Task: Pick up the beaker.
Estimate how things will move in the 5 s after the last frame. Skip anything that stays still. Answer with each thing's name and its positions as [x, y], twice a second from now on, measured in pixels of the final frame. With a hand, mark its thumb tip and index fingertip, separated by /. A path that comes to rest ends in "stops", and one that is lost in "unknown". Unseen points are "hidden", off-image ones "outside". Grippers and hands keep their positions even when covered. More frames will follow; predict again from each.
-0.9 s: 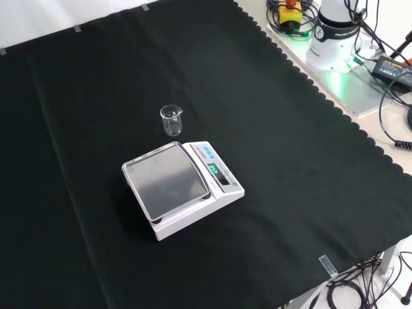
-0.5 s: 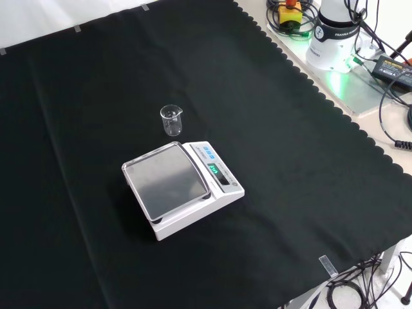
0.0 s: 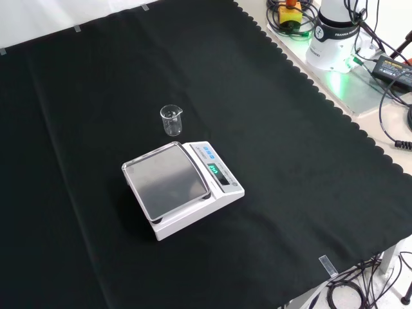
white five-fingered robot hand: outside outside outside [196, 22]/[138, 12] [189, 51]/[131, 46] [186, 63]/[129, 59] [184, 84]/[132, 84] [183, 95]/[133, 96] [183, 106]/[135, 106] [186, 112]/[139, 112] [189, 119]/[143, 118]

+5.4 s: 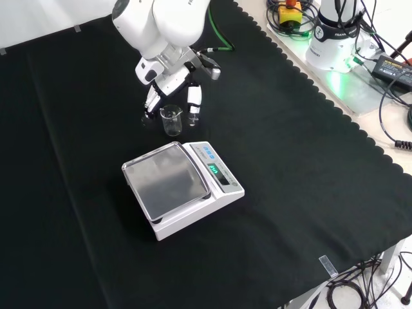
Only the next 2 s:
clear glass beaker: [172, 120] [173, 120] [175, 119] [176, 117] [174, 111]
white five-fingered robot hand: [192, 124]/[146, 123] [190, 124]/[153, 121] [189, 124]/[158, 120] [191, 123]/[161, 118] [189, 116]/[158, 113]

